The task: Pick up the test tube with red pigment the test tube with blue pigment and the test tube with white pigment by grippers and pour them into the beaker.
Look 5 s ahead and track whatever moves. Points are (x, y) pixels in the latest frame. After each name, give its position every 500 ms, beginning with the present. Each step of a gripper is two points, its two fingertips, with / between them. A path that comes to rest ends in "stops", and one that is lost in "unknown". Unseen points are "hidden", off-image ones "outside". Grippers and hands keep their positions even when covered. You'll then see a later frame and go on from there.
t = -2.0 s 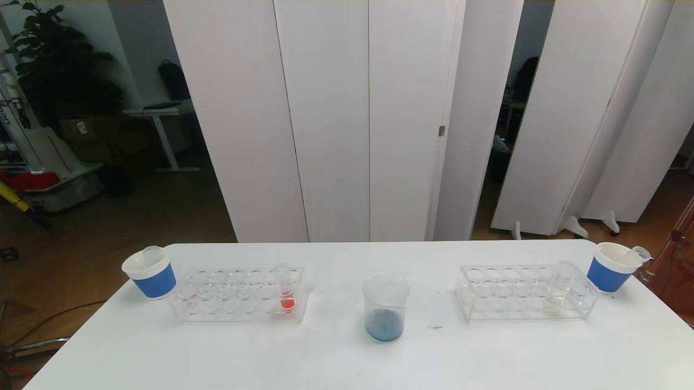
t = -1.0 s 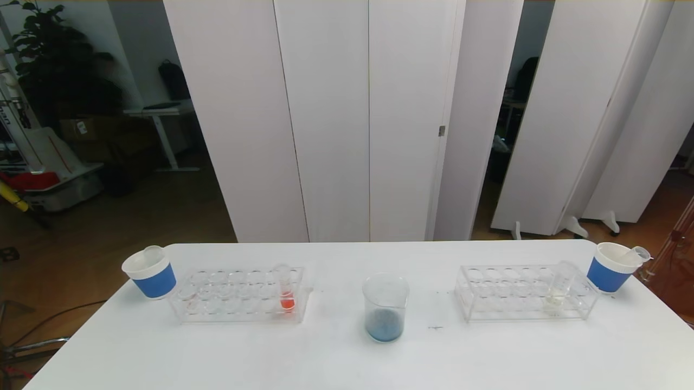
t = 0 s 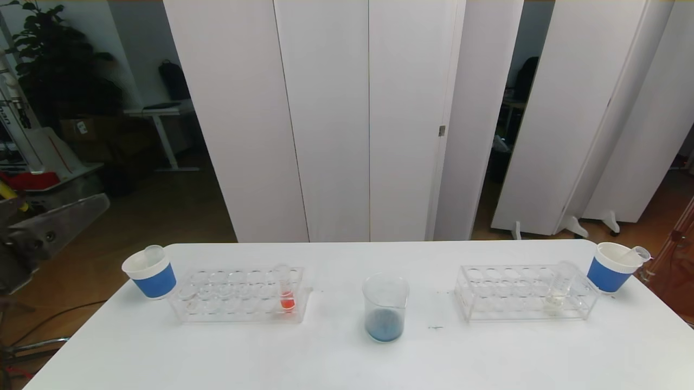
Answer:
left gripper: (22, 199)/(107, 199) (128, 216)/(200, 214) (181, 260)/(241, 264) (213, 271)/(270, 273) (231, 279)/(286, 279) (242, 287)/(297, 287) (249, 291)/(304, 288) (253, 285)/(308, 280) (254, 277)/(308, 272) (256, 273)/(306, 269) (262, 273)/(300, 269)

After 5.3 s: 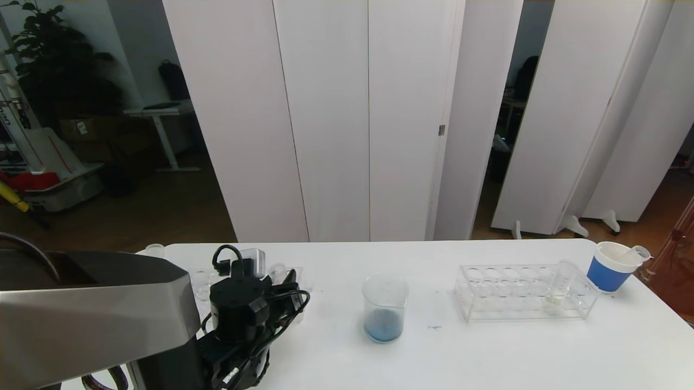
test tube with red pigment: (283, 290) (283, 290) (282, 289) (279, 284) (275, 274) (270, 253) (266, 222) (278, 191) (303, 191) (330, 208) (357, 225)
left gripper: (268, 275)/(294, 270) (268, 275)/(294, 270) (267, 275)/(294, 270) (263, 271)/(291, 264) (262, 261)/(288, 253) (254, 237)/(284, 232) (248, 204)/(282, 202) (258, 172)/(297, 175) (288, 171)/(325, 178) (318, 189)/(351, 202) (349, 208)/(376, 226)

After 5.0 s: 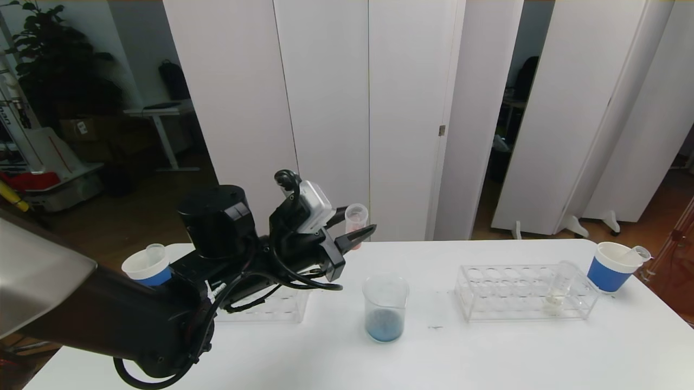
test tube with red pigment: (357, 225) (360, 232) (365, 238) (374, 239) (381, 241) (379, 238) (377, 234) stops
left gripper: (349, 208)/(376, 226) (362, 216)/(378, 237) (375, 222)/(382, 245) (386, 223)/(391, 246) (393, 225)/(397, 247) (391, 224)/(392, 247) (389, 223)/(387, 247) (385, 223)/(383, 246) stops

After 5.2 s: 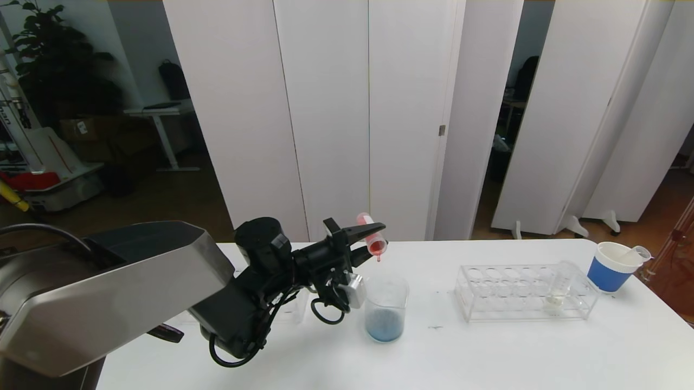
test tube with red pigment: (372, 234) (373, 234) (374, 233) (376, 232) (378, 231) (379, 229) (379, 228) (380, 228) (380, 228) stops
left gripper: (385, 226)/(381, 248) (386, 226)/(382, 247) (387, 225)/(384, 246) (389, 224)/(386, 244) (391, 223)/(389, 242) (393, 221)/(391, 240) (393, 219)/(392, 238) (394, 221)/(393, 239) (394, 220)/(393, 238) (394, 219)/(395, 236) (396, 216)/(397, 232)

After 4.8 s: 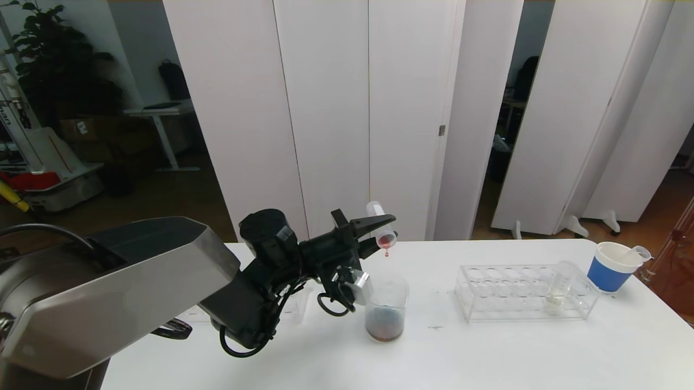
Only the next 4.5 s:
test tube with red pigment: (382, 225) (382, 222) (380, 221) (377, 219) (364, 211) (330, 200) (291, 197) (239, 198) (156, 183) (78, 176)
left gripper: (395, 218)/(396, 234) (396, 216)/(397, 231) (394, 214)/(395, 231) (392, 210)/(393, 229) (373, 196)/(380, 213) (330, 184)/(347, 192) (281, 181)/(306, 182) (221, 181)/(253, 181) (133, 167)/(170, 164) (51, 160)/(89, 155)

